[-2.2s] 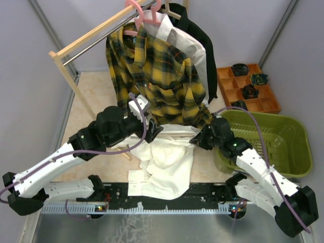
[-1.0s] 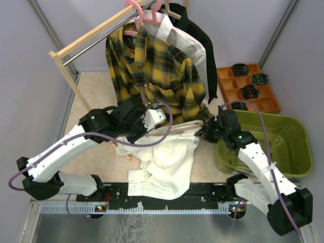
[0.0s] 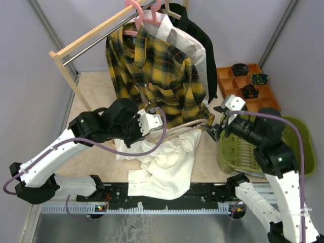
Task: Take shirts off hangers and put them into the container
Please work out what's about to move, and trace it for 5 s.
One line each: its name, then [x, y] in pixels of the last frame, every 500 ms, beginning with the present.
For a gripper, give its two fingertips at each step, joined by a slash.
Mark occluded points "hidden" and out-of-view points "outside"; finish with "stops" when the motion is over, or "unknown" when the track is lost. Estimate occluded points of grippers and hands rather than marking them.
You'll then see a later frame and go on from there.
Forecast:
white shirt: [161, 159] [160, 157] [159, 155] [161, 152] [162, 158] stops
beige hanger: [168, 130] [165, 133] [165, 131] [182, 121] [190, 113] [176, 92] [162, 71] [148, 64] [134, 68] [121, 64] [116, 67]
robot's left gripper: [144, 138]/[144, 139] [142, 139]/[142, 139] [125, 107]/[141, 122] [124, 107]/[142, 115] [140, 120]/[158, 124] [131, 129]/[148, 130] [139, 137]/[155, 139] [141, 139]/[157, 141] stops
robot's right gripper: [201, 124]/[213, 108] [199, 132]/[200, 129] [203, 139]/[203, 139] [221, 137]/[221, 137] [230, 139]/[231, 138] [228, 127]/[228, 127] [204, 94]/[205, 94] [176, 100]/[177, 99] [170, 98]/[171, 98] [161, 90]/[162, 90] [155, 91]/[155, 90]

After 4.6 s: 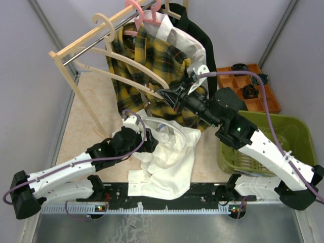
white shirt: [163, 156] [163, 156] [163, 156] [162, 156] [162, 156] [162, 156] [162, 160] [165, 160] [169, 157] [171, 160] [174, 162]
beige hanger: [117, 63] [115, 69] [112, 68] [116, 71] [113, 71] [114, 71] [114, 71] [116, 69] [115, 68] [115, 67] [114, 65]
robot's left gripper: [141, 139]/[157, 141] [142, 139]/[157, 142] [142, 141]/[158, 143] [132, 143]/[149, 142] [128, 142]/[145, 139] [129, 141]/[145, 139] [129, 141]/[146, 139] [129, 139]/[145, 137] [134, 143]/[150, 142] [132, 141]/[147, 139] [132, 141]/[148, 139]
robot's right gripper: [158, 89]/[159, 89] [152, 93]/[156, 89] [173, 121]/[186, 111] [165, 139]/[178, 125] [157, 134]/[170, 121] [153, 141]/[166, 130] [160, 156]/[166, 151] [173, 147]/[173, 147] [211, 123]/[212, 122] [183, 164]/[184, 163] [173, 173]/[189, 166]

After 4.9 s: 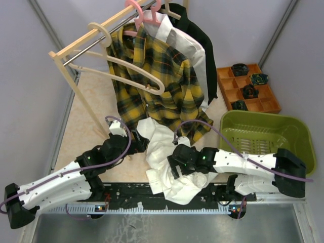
white shirt: [174, 162] [174, 162] [180, 147] [200, 124] [227, 122] [224, 128] [216, 125] [215, 121] [226, 127] [232, 130] [235, 129]
green plastic basket: [267, 145] [267, 145] [267, 145] [267, 145] [267, 145] [267, 145] [260, 140] [250, 131] stops
robot's right gripper: [174, 173]/[189, 167] [174, 172]/[188, 169] [181, 161]/[182, 161] [216, 121]/[218, 121] [247, 118]/[248, 118] [245, 133]/[246, 134] [222, 124]/[223, 125] [242, 113]/[243, 114] [271, 132]/[272, 133] [254, 124]/[269, 134] [223, 107]/[238, 112]

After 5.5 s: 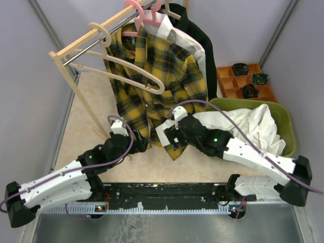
white shirt: [238, 129] [238, 129] [238, 129] [242, 128] [248, 130] [247, 132] [245, 133] stops
robot's right gripper: [170, 139]/[183, 129] [171, 129]/[180, 112] [178, 122]/[179, 119] [199, 108]/[199, 108] [249, 107]/[249, 107] [234, 136]/[235, 137] [247, 104]/[260, 110] [230, 134]/[244, 140] [243, 107]/[263, 114] [228, 128]/[244, 136] [236, 107]/[254, 115]

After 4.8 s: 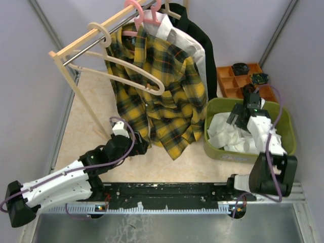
yellow plaid shirt: [156, 91] [156, 91] [156, 91] [156, 92] [155, 94] [154, 93] [150, 92] [150, 92] [152, 91] [154, 90] [158, 92]
pink hanger: [146, 42] [146, 42] [146, 42] [145, 42] [140, 43] [139, 43] [135, 42] [132, 42] [137, 41] [141, 40] [149, 44]
robot's right gripper: [232, 124]/[249, 131] [221, 90]/[237, 90] [187, 80]/[201, 73] [178, 57]/[193, 49] [161, 76]/[165, 72] [163, 72]/[165, 71] [160, 71]/[160, 71] [162, 66]/[163, 66] [166, 63]/[167, 63] [173, 63]/[174, 63] [180, 63]/[180, 63]

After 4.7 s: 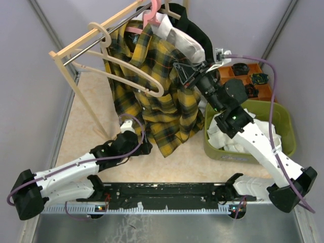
yellow plaid shirt: [155, 90] [160, 95] [168, 120] [167, 129] [166, 135] [165, 136] stops
pink hanger: [143, 39] [153, 49] [164, 96] [158, 118] [154, 134] [154, 136] [154, 138] [153, 139] [151, 137] stops
robot's left gripper: [136, 146]/[151, 145] [135, 146]/[151, 145] [135, 144]/[151, 143] [135, 136]/[149, 136] [140, 132]/[151, 132] [144, 131]/[152, 132] [144, 131]/[151, 132] [147, 132]/[149, 132] [142, 131]/[144, 131] [142, 131]/[144, 131] [138, 130]/[140, 130]
robot's right gripper: [175, 62]/[175, 62] [186, 71]/[187, 70] [193, 111]/[193, 110] [182, 144]/[183, 144] [182, 151]/[183, 150] [182, 154]/[183, 153] [183, 157]/[183, 157] [184, 158]/[184, 158] [185, 156]/[191, 151] [195, 144]/[196, 144] [197, 142]/[208, 138]

